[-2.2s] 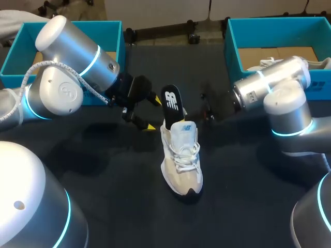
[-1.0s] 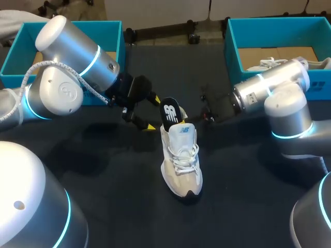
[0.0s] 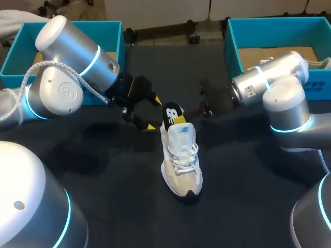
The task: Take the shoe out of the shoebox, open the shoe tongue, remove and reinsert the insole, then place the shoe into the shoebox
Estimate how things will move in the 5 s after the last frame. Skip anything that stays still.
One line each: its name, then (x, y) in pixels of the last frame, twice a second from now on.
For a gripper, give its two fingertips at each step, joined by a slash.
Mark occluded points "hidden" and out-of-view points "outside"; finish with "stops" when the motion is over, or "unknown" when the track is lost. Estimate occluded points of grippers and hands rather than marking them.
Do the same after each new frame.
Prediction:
black insole: (177, 143) (179, 149) (180, 151) (180, 154) (181, 155) (181, 151) stops
robot's left gripper: (158, 107)/(153, 128) (158, 107)/(153, 128) (158, 107)/(153, 128) (158, 107)/(153, 128) (158, 107)/(153, 128) (158, 107)/(153, 128) (158, 107)/(153, 128) (158, 107)/(153, 128) (158, 107)/(153, 128) (156, 104)/(151, 126) (141, 97)/(135, 119)
robot's right gripper: (174, 123)/(174, 123) (177, 132)/(177, 132) (175, 123)/(176, 122) (176, 127)/(176, 126) (178, 135)/(178, 134) (177, 127)/(178, 124) (176, 122)/(177, 119) (174, 111)/(176, 107) (179, 105)/(179, 105) (187, 107)/(187, 107) (189, 108)/(189, 108)

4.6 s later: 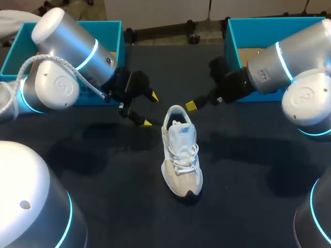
robot's left gripper: (155, 102)/(149, 124) (138, 95)/(132, 118) (116, 92)/(109, 116) (102, 92)/(95, 117) stops
robot's right gripper: (188, 108)/(188, 108) (189, 108)/(189, 108) (190, 110)/(190, 110) (184, 118)/(184, 118) (182, 117)/(182, 117) (178, 121)/(178, 121) (174, 128)/(174, 128) (178, 135)/(178, 135) (176, 130)/(176, 130) stops

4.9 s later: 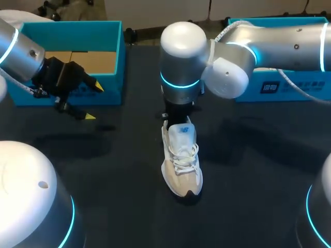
robot's right gripper: (177, 129)/(177, 129) (179, 136)/(179, 136) (178, 132)/(178, 132) (178, 136)/(179, 135) (167, 138)/(187, 134) (165, 138)/(191, 134) (166, 133)/(193, 128) (165, 136)/(194, 131) (178, 139)/(186, 138) (179, 136)/(187, 135) (178, 136)/(187, 134)

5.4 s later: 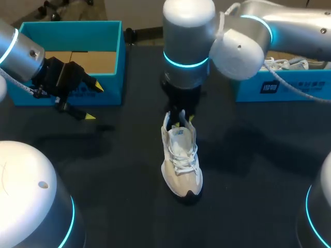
white sneaker: (181, 154) (181, 154) (181, 154) (181, 154) (181, 154) (183, 147) (185, 140) (188, 130) (193, 112) (198, 94) (220, 77)
black insole: (181, 156) (181, 156) (181, 156) (181, 156) (181, 156) (183, 149) (185, 142) (188, 133) (193, 115) (198, 97) hidden
robot's right gripper: (178, 126)/(186, 121) (173, 113)/(182, 100) (173, 120)/(180, 96) (173, 120)/(172, 97) (179, 122)/(175, 101) (179, 121)/(177, 107) (177, 115)/(176, 112) (181, 93)/(180, 90) (185, 61)/(184, 57) (187, 57)/(187, 53) (197, 52)/(196, 48)

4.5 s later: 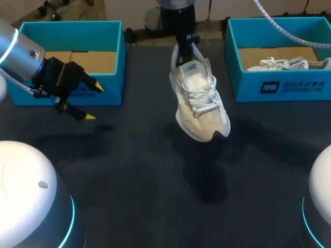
white sneaker: (198, 94) (220, 77) (248, 59) (278, 44) (288, 40) (296, 35) (308, 27) (302, 23) (296, 19) (291, 13) (288, 9)
robot's right gripper: (187, 57)/(187, 53) (197, 52)/(196, 48) (234, 29)/(233, 25) (265, 12)/(264, 9) (270, 12)/(269, 8) (282, 5)/(282, 2) outside outside outside (327, 1)/outside (330, 1)/outside

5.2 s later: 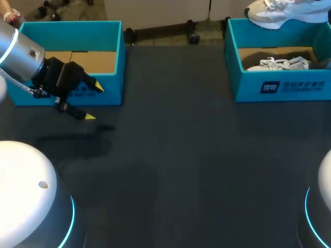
white sneaker: (288, 8) (287, 19) (286, 28) (284, 34) (283, 39) (280, 41) (279, 44) (279, 46) (280, 46) stops
robot's right gripper: outside (329, 14)/outside (326, 27)/(330, 26) (325, 33)/(330, 32) (321, 36)/(325, 35) (318, 39)/(322, 38) (316, 42)/(320, 41) (315, 46)/(319, 46) (314, 46)/(323, 45) (316, 39)/(326, 38) (318, 42)/(320, 42)

